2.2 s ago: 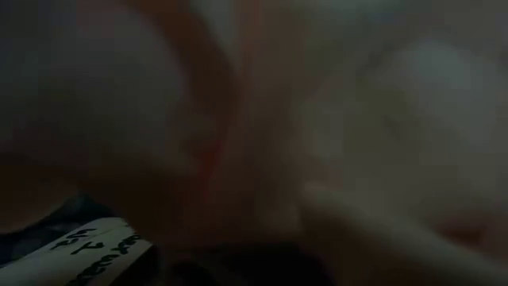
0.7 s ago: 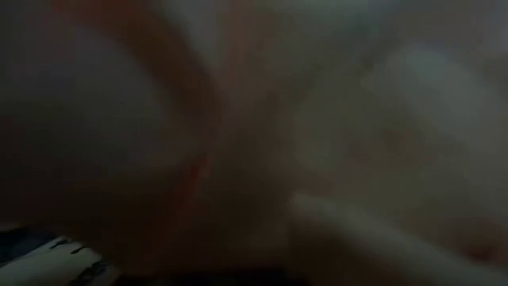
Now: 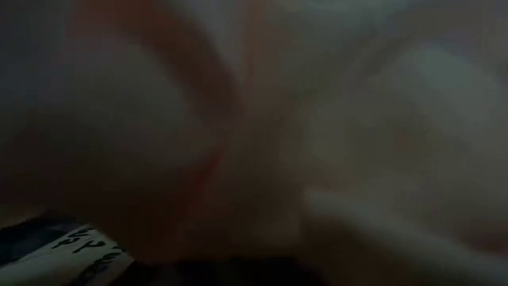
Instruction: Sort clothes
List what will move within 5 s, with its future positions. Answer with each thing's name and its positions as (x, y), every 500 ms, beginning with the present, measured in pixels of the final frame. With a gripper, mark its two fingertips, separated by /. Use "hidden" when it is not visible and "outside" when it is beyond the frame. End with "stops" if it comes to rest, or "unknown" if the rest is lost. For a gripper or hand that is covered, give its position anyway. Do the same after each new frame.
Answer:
pale pink labeled underwear: (270, 139) (294, 99) (270, 16) (257, 7) (257, 10) (262, 14) hidden hidden hidden hidden hidden
right gripper: outside outside outside outside outside (279, 5)/(290, 8) (299, 21)/(309, 22) (323, 42)/(337, 43) (368, 86)/(395, 96) (402, 120)/(424, 129) (368, 84)/(380, 87)

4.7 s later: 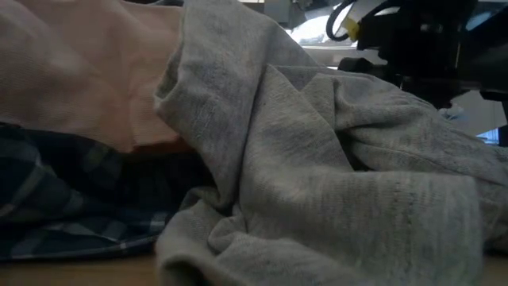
small pink garment: hidden (330, 62) (302, 39) (269, 18) hidden hidden hidden hidden hidden hidden hidden
peach ribbed garment: (95, 75) (95, 75) (95, 75) (95, 75) (95, 75) (95, 75) (95, 75) (95, 75) (96, 77) (98, 86) (95, 98)
right gripper: (413, 131)/(429, 135) (337, 52)/(348, 54) (284, 7)/(294, 8) outside (266, 27)/(279, 30) (261, 25)/(276, 29) (245, 16)/(261, 19) outside outside (125, 46)/(194, 48) (83, 87)/(190, 95)

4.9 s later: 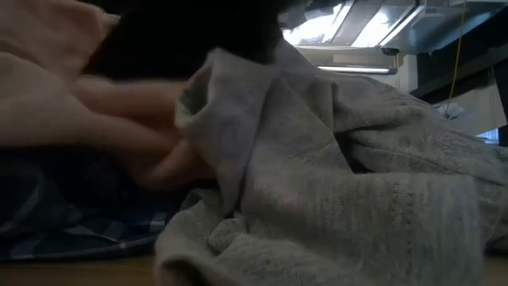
right gripper: (83, 87)/(190, 95) outside outside outside outside outside outside (265, 6)/(275, 5) (268, 10)/(278, 9) (270, 14)/(282, 13) outside

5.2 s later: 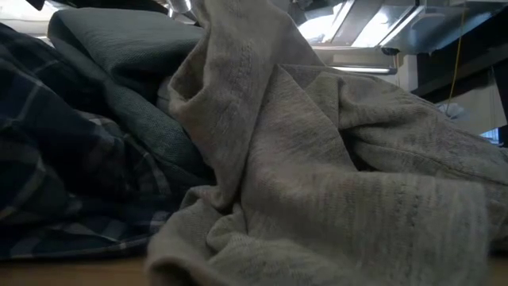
heather gray shirt: (321, 162) (321, 162) (326, 167) (324, 172) (308, 127) (287, 50) (269, 6) (257, 13) (245, 19) (240, 21) (238, 25)
right gripper: outside (322, 65)/(337, 70) (348, 139)/(365, 142) (356, 184)/(378, 187) outside outside outside outside (236, 26)/(246, 28) (234, 27)/(245, 28) (232, 28)/(246, 30)

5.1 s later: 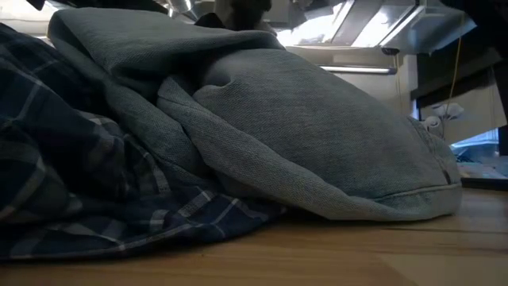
heather gray shirt: (238, 25) (242, 29) (246, 33) hidden hidden hidden hidden hidden hidden hidden hidden
black garment: (147, 22) (147, 22) (147, 22) (147, 22) (147, 22) (147, 22) (154, 22) (172, 21) (190, 20) (201, 19) hidden
right gripper: (232, 29)/(246, 30) (237, 32)/(258, 33) (242, 35)/(270, 35) (237, 31)/(264, 33) (229, 29)/(240, 30) outside (175, 28)/(196, 31) (181, 19)/(199, 22) (187, 10)/(201, 12) (196, 8)/(208, 9) (211, 16)/(221, 17)

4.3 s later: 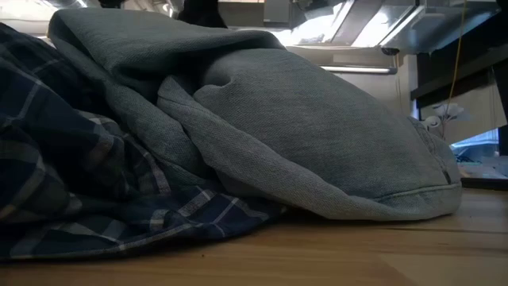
right gripper: (190, 5)/(203, 6) (205, 13)/(216, 14) (219, 21)/(228, 22) (233, 29)/(240, 29) (237, 25)/(243, 26) outside outside outside (294, 62)/(312, 70) (287, 44)/(300, 51) (280, 26)/(288, 33)

